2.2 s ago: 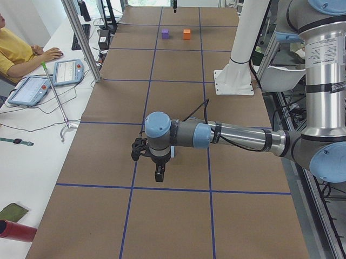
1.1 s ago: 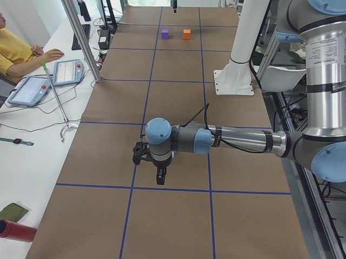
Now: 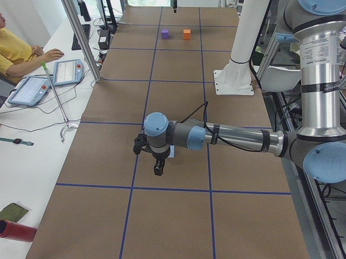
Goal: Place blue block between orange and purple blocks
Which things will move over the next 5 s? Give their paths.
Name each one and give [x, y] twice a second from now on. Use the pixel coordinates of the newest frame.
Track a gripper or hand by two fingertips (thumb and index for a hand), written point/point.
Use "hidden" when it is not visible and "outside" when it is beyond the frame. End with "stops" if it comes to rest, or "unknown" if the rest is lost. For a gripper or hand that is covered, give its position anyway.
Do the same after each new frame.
light blue block: [169, 151] [169, 151] [169, 151] [169, 151] [169, 151] [165, 138] [163, 123] [169, 100] [174, 78] [177, 71] [178, 69]
hand on the right: [55, 52]/[62, 52] [55, 52]/[62, 52] [55, 52]/[62, 52] [55, 52]/[62, 52] [55, 52]/[62, 52] [55, 52]/[62, 52] [55, 52]/[62, 52] [55, 52]/[62, 52] [55, 52]/[62, 52] [51, 48]/[57, 49] [47, 47]/[52, 48]
robot's left gripper: [161, 173]/[166, 155] [165, 158]/[167, 143] [169, 151]/[169, 137] [169, 154]/[169, 141] [170, 157]/[171, 144] [169, 151]/[169, 143] [164, 129]/[164, 121] [171, 99]/[170, 92] [177, 80]/[177, 74] [180, 73]/[179, 68] [180, 70]/[180, 65]

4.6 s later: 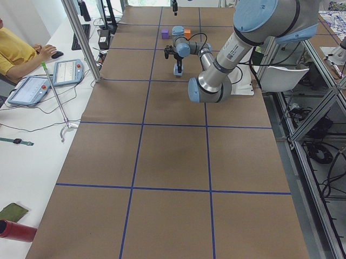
hand on the right: [51, 47]/[56, 48] [47, 47]/[52, 48] [43, 46]/[48, 47] [41, 46]/[45, 47] stops
robot's left gripper: [180, 73]/[180, 68] [179, 70]/[179, 65] [177, 68]/[177, 60] [171, 67]/[171, 58] [170, 81]/[171, 70] [171, 83]/[172, 72] stops
robot's right gripper: [176, 15]/[174, 11] [176, 16]/[175, 12] [175, 23]/[175, 20] [173, 35]/[174, 32] [174, 51]/[177, 47] [180, 62]/[182, 58] [181, 65]/[182, 60] [179, 66]/[181, 61] [179, 68]/[179, 62] [178, 70]/[178, 64] [177, 71]/[177, 66]

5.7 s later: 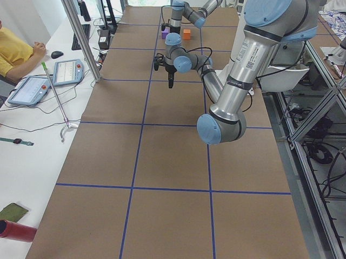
light blue block: hidden hidden [179, 28] [177, 29] [176, 30] [175, 32] [175, 33] stops
robot's left gripper: [171, 88]/[171, 77] [164, 98]/[166, 87] [160, 111]/[163, 100] [160, 116]/[164, 104] [160, 115]/[164, 103] [161, 115]/[164, 103] [161, 115]/[164, 103] [161, 114]/[164, 102] stops
robot's right gripper: [173, 53]/[173, 50] [177, 35]/[177, 32] [179, 29]/[179, 26] [178, 29]/[178, 27] [175, 32]/[175, 29] [175, 32]/[176, 29] [174, 33]/[175, 30] [175, 35]/[175, 32] [175, 36]/[176, 33] [175, 36]/[176, 31] [177, 32]/[177, 28]

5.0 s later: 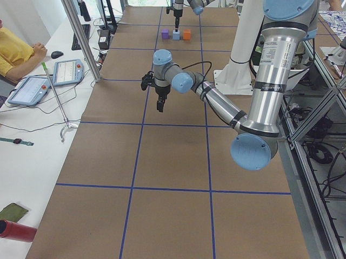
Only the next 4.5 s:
robot's left gripper: [161, 112]/[165, 100] [160, 116]/[164, 104] [153, 139]/[159, 125] [146, 164]/[154, 148] [146, 168]/[152, 151] [150, 174]/[155, 155] [157, 176]/[161, 157] [159, 178]/[162, 159] [162, 181]/[164, 162] [164, 179]/[167, 160]
robot's right gripper: [177, 32]/[177, 28] [175, 18]/[176, 15] [173, 6]/[174, 2] [169, 1]/outside [166, 4]/outside [166, 5]/[167, 1] [166, 5]/[166, 1] [166, 4]/[166, 0] stops

